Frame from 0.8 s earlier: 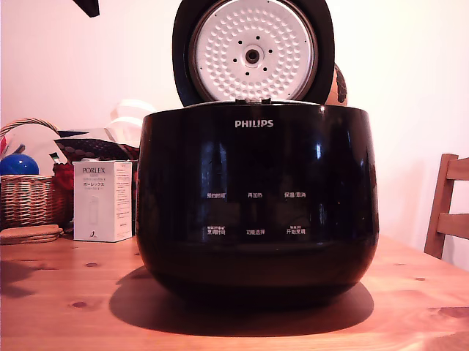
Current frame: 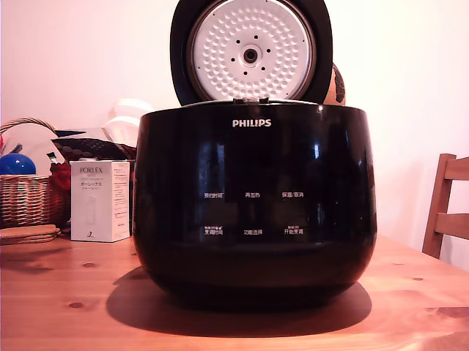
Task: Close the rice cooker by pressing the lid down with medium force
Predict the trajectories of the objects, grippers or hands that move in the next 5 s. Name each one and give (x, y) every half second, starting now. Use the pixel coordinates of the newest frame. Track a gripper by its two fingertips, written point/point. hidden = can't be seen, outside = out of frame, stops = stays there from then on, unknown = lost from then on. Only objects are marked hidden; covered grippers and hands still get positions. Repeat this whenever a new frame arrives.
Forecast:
black rice cooker lid: (251, 47) (250, 46) (249, 46) (250, 46) (250, 48) (251, 50) (255, 50) (258, 58) (259, 74) (259, 80) (259, 81)
black robot gripper: outside (207, 18)/(214, 14) (214, 22)/(221, 19) (228, 21)/(235, 17) (236, 10)/(243, 7) (236, 11)/(243, 8) (218, 12)/(225, 8) (202, 30)/(211, 25) (198, 60)/(207, 55) (202, 67)/(212, 62) (203, 68)/(214, 63)

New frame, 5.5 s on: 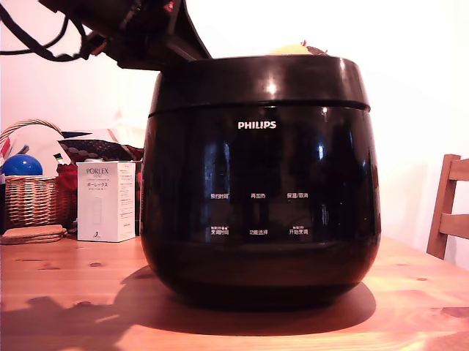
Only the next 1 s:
black robot gripper: (204, 69)/(215, 64) (215, 69)/(226, 64) (178, 78)/(190, 72)

